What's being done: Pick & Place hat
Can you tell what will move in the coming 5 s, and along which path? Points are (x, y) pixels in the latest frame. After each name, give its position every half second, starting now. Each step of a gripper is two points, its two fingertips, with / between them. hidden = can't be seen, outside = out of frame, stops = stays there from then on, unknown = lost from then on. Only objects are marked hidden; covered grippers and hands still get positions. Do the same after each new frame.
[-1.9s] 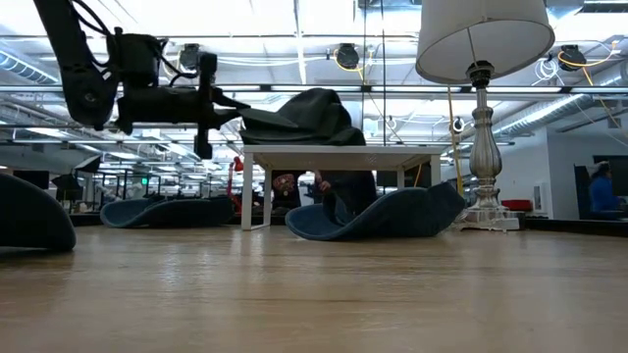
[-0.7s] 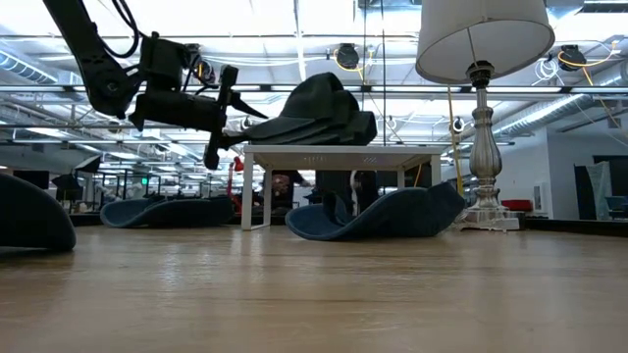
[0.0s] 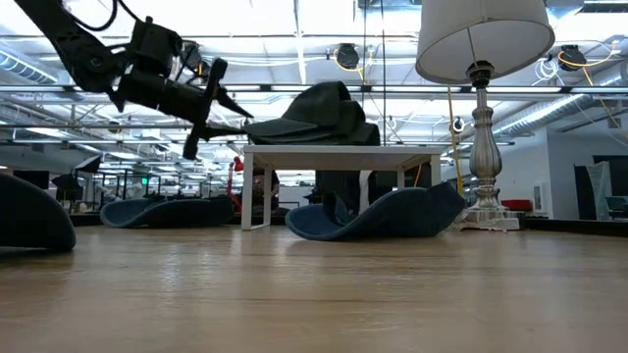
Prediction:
robot's left gripper: (249, 131)/(254, 117) (228, 128)/(235, 113) (225, 116)/(231, 101) (223, 119)/(230, 103) (221, 130)/(229, 116) (240, 138)/(247, 123) (231, 142)/(238, 129) (224, 150)/(224, 150) (233, 142)/(233, 142) (251, 136)/(251, 136) (253, 135)/(253, 135)
robot's right gripper: outside outside (346, 39)/(351, 42) (384, 101)/(391, 100) (388, 131)/(394, 131) (390, 137)/(396, 137) (386, 140)/(393, 140) (396, 139)/(403, 139) (384, 147)/(390, 148) (367, 148)/(373, 150) (352, 132)/(357, 136)

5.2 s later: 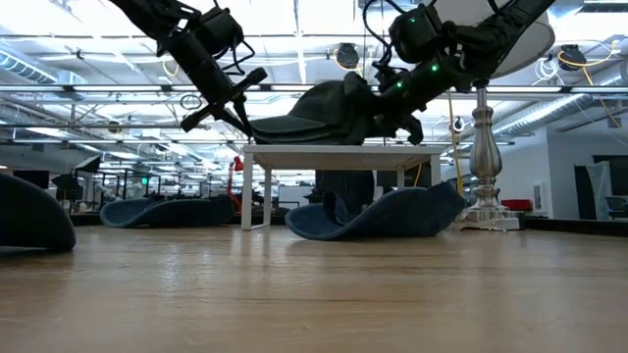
robot's left gripper: (254, 135)/(254, 135) (254, 135)/(254, 135) (255, 135)/(255, 135) (255, 135)/(255, 135) (258, 126)/(259, 125) (252, 109)/(253, 108) (232, 127)/(233, 127) (235, 122)/(236, 121) stops
robot's right gripper: (348, 129)/(354, 132) (328, 130)/(330, 131) (324, 127)/(325, 128) (322, 121)/(331, 128) (331, 118)/(340, 124) (331, 112)/(340, 119) (332, 116)/(341, 122) (325, 123)/(333, 129) (321, 127)/(330, 132) (328, 123)/(337, 127) (352, 124)/(360, 125)

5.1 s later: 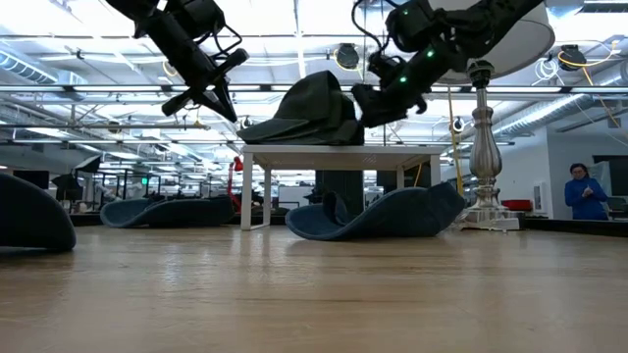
blue cap: (377, 214) (377, 214) (377, 214) (377, 214) (377, 214) (367, 212) (355, 199) (346, 124) (368, 6) hidden hidden
robot's left gripper: (236, 121)/(237, 120) (244, 114)/(245, 113) (222, 93)/(223, 91) (216, 50)/(217, 48) (214, 43)/(215, 41) (214, 40)/(215, 38) (211, 34)/(212, 31) (211, 33)/(212, 31) (212, 12)/(215, 4) outside outside
robot's right gripper: (360, 123)/(369, 123) (398, 104)/(407, 112) (446, 49)/(458, 67) outside/(446, 22) (430, 90)/(441, 112) (394, 178)/(407, 194) (373, 197)/(374, 199) (403, 106)/(404, 107) outside outside outside

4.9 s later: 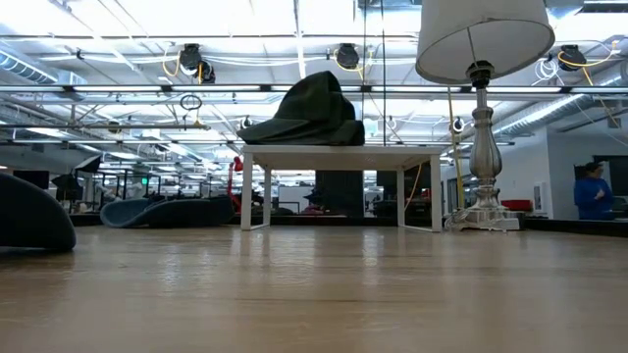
blue cap: hidden hidden hidden hidden hidden hidden hidden (104, 23) (169, 45) (221, 50) (270, 63)

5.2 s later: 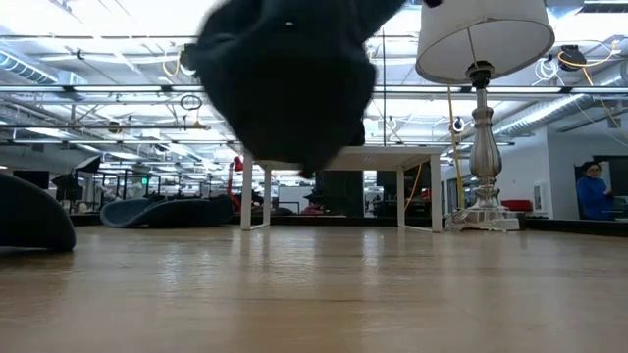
blue cap: (289, 69) (302, 45) (310, 24) (295, 16) (319, 14) (321, 8) (314, 2) hidden hidden (237, 5) (276, 11)

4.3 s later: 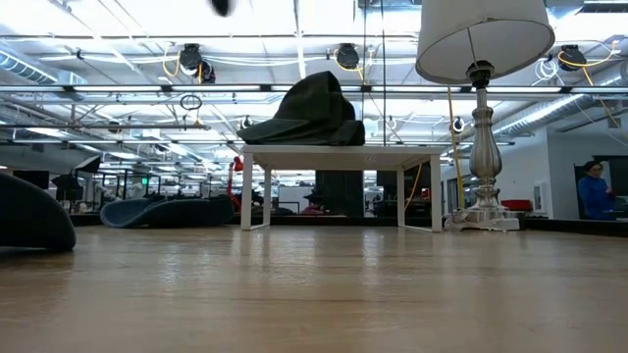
blue cap: (222, 2) (260, 9) (298, 16) (332, 27) (356, 67) (367, 92) (369, 102) (371, 111) stops
robot's left gripper: outside outside outside outside (363, 25)/(363, 23) (369, 59)/(370, 57) (359, 92)/(360, 90) (356, 98)/(358, 95) (352, 97)/(356, 86) (335, 77)/(339, 69) (350, 68)/(354, 59)

